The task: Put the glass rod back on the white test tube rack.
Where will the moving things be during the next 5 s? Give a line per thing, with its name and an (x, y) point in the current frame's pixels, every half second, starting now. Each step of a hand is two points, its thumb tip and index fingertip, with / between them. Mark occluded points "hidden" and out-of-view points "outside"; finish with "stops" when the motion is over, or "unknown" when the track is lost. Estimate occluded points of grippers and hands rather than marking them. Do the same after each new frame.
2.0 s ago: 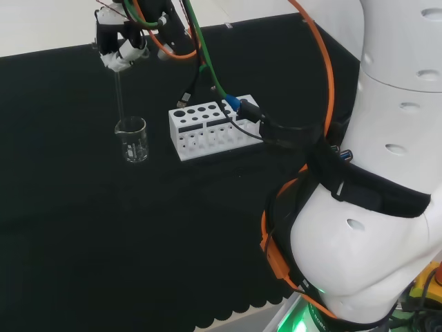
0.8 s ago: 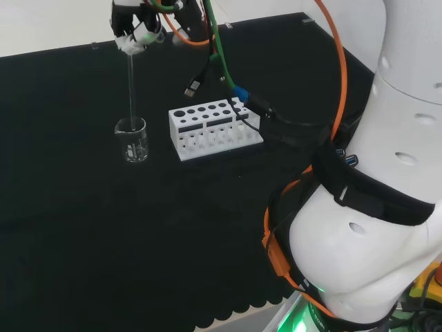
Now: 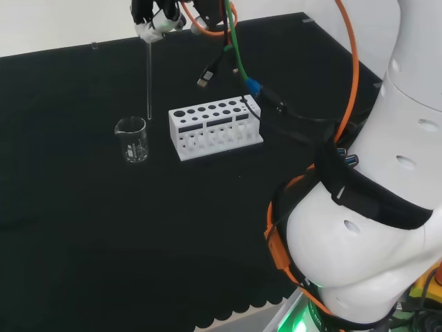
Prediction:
glass rod: (149, 72) (169, 62) (189, 52) (202, 39) (214, 35) (231, 33) (241, 37) (241, 45) (235, 46) (232, 50) (230, 54)
five-fingered robot hand: (148, 39)/(141, 32) (169, 29)/(163, 21) (190, 19)/(184, 11) (206, 5)/(201, 2) (219, 1)/(213, 0) (237, 0)/(231, 0) (247, 3)/(242, 0) (246, 12)/(241, 6) (239, 14)/(234, 7) (236, 17)/(231, 10) (234, 22)/(229, 15)

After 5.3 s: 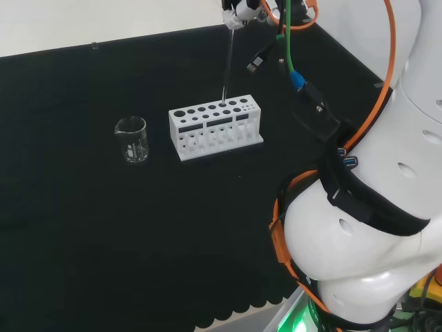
glass rod: (229, 57) (230, 62) (235, 69) (235, 72) (231, 74) (227, 77) (227, 81) (227, 86) (226, 90) (224, 94) (223, 95)
five-fingered robot hand: (232, 25)/(227, 18) (234, 30)/(229, 24) (238, 38)/(232, 30) (238, 41)/(233, 33) (234, 43)/(228, 36) (227, 46)/(221, 39) (227, 50)/(221, 43) (227, 55)/(221, 48) (225, 60)/(219, 53) (222, 65)/(217, 58) (221, 65)/(215, 56)

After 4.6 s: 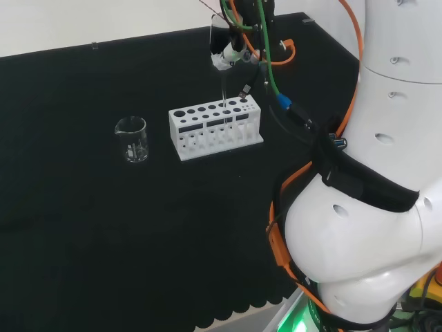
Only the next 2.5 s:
five-fingered robot hand: (222, 66)/(216, 59) (221, 65)/(215, 55) (224, 66)/(213, 48) (230, 59)/(216, 36) (235, 45)/(222, 20) (238, 37)/(225, 10)

